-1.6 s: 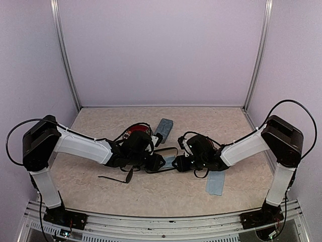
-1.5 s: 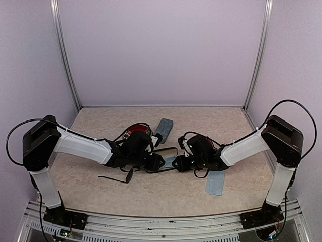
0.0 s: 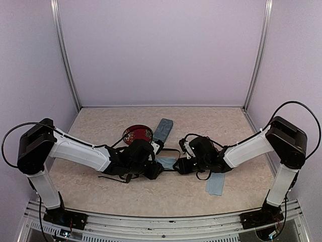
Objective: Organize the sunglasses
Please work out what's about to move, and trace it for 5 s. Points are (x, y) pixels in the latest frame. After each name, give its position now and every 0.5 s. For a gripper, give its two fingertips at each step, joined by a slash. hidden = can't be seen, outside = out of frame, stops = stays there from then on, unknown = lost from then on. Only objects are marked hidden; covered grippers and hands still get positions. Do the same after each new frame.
brown sunglasses: hidden hidden hidden hidden (206, 150) (206, 150) (206, 150) (206, 150) (206, 150) (206, 150) (202, 139)
robot's left gripper: (155, 165)/(163, 170) (155, 161)/(164, 166) (140, 156)/(150, 160) (120, 162)/(130, 164) (118, 163)/(130, 165) (120, 162)/(133, 165) (123, 163)/(136, 166) (125, 164)/(137, 166) (125, 164)/(137, 167) (126, 162)/(138, 165) (134, 150)/(147, 155)
robot's right gripper: (173, 167)/(180, 166) (174, 167)/(181, 166) (174, 166)/(182, 164) (174, 163)/(182, 161) (184, 152)/(194, 150) (201, 149)/(212, 147) (200, 160)/(213, 158) (209, 151)/(222, 148) (215, 155)/(220, 154) (218, 154)/(218, 154) (217, 138)/(218, 138)

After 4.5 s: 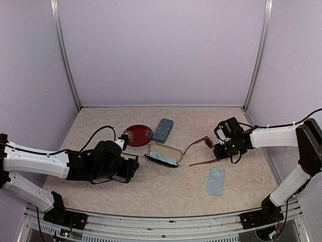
brown sunglasses: (206, 150) (201, 137) (185, 152) (175, 166) (174, 167) (172, 171) (169, 184) (167, 190) (166, 193) stops
robot's left gripper: (126, 162)/(139, 165) (134, 149)/(147, 154) (137, 142)/(148, 149) (148, 155)/(159, 164) (154, 154)/(164, 164) (142, 152)/(152, 166) (148, 164)/(152, 185) (154, 172)/(153, 193) (156, 178)/(153, 197) (156, 178)/(154, 195) (155, 182)/(153, 194)
robot's right gripper: (218, 153)/(218, 153) (216, 139)/(217, 138) (194, 161)/(195, 160) (186, 166)/(187, 166) (182, 168)/(183, 168) (182, 172)/(182, 171) (181, 185)/(181, 185) (179, 190)/(179, 190) (177, 193)/(177, 193) stops

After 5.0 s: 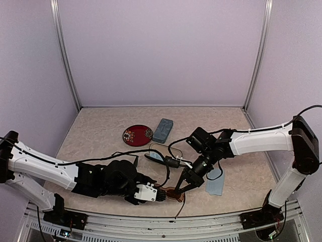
brown sunglasses: (166, 193) (164, 192) (162, 191) (161, 185) (160, 180) (160, 178) (159, 178) (159, 175) (159, 172) (162, 178) (162, 179)
robot's left gripper: (155, 182)/(153, 194) (154, 182)/(153, 194) (152, 182)/(151, 194) (150, 173)/(152, 186) (150, 174)/(151, 187) (150, 174)/(152, 186) (149, 174)/(151, 186) (149, 174)/(152, 185) (151, 174)/(153, 185) (154, 180)/(155, 190) (154, 182)/(155, 192)
robot's right gripper: (176, 193)/(176, 193) (175, 193)/(175, 191) (176, 181)/(177, 176) (185, 176)/(183, 169) (180, 178)/(178, 172) (177, 178)/(177, 172) (176, 176)/(177, 172) (179, 175)/(182, 163) (173, 188)/(176, 164) (169, 185)/(170, 166) (170, 188)/(170, 171)

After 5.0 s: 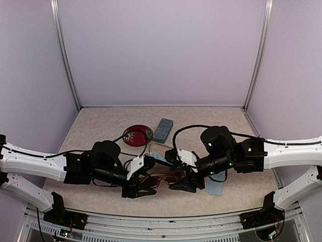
brown sunglasses: (162, 179) (162, 180) (163, 181) (165, 181) (164, 182) (163, 178) (161, 172) (161, 174) stops
robot's left gripper: (154, 182)/(155, 192) (154, 183)/(155, 193) (154, 178)/(156, 194) (139, 161)/(144, 183) (149, 153)/(160, 170) (141, 149)/(154, 165) (137, 159)/(148, 179) (152, 168)/(158, 192) (160, 168)/(164, 184) (159, 169)/(163, 182) (152, 171)/(155, 183)
robot's right gripper: (170, 188)/(171, 171) (170, 187)/(171, 176) (172, 188)/(173, 176) (175, 186)/(177, 175) (172, 187)/(174, 176) (171, 185)/(173, 174) (170, 177)/(174, 169) (166, 178)/(170, 174) (165, 180)/(169, 177) stops

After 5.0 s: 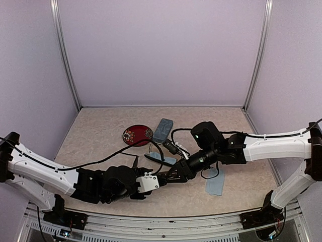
brown sunglasses: (161, 177) (160, 177) (158, 176) (153, 169) (149, 161) (151, 159) (153, 170) (152, 179) (151, 185) (151, 188) (151, 191)
robot's left gripper: (152, 171)/(155, 183) (153, 171)/(156, 180) (154, 173)/(156, 179) (146, 167)/(148, 173) (143, 164)/(146, 170) (147, 163)/(150, 168) (148, 176)/(150, 180) (148, 184)/(149, 188) (148, 190)/(149, 194) (149, 193)/(150, 196) (151, 195)/(151, 197)
robot's right gripper: (164, 181)/(167, 177) (163, 180)/(166, 177) (163, 180)/(166, 177) (164, 179)/(169, 171) (170, 165)/(178, 153) (170, 168)/(181, 154) (166, 182)/(175, 157) (166, 188)/(169, 163) (163, 191)/(163, 168) (163, 195)/(160, 174) (161, 191)/(159, 176)

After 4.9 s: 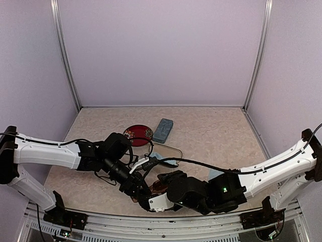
brown sunglasses: (151, 191) (150, 192) (150, 193) (148, 196) (152, 178) (159, 153) (163, 144) (162, 152) (161, 155) stops
robot's left gripper: (151, 194)/(151, 197) (151, 195)/(151, 198) (151, 194)/(152, 199) (150, 185)/(152, 193) (128, 143)/(135, 150) (105, 130)/(118, 133) (105, 131)/(118, 134) (105, 132)/(119, 134) (106, 133)/(119, 135) (107, 135)/(120, 137) (107, 136)/(120, 138)
robot's right gripper: (163, 192)/(159, 176) (162, 190)/(159, 179) (161, 191)/(159, 180) (162, 197)/(160, 185) (166, 189)/(168, 176) (171, 152)/(177, 143) (169, 157)/(174, 151) (169, 161)/(174, 156) (168, 163)/(173, 158) (167, 165)/(173, 161) (165, 166)/(170, 161)

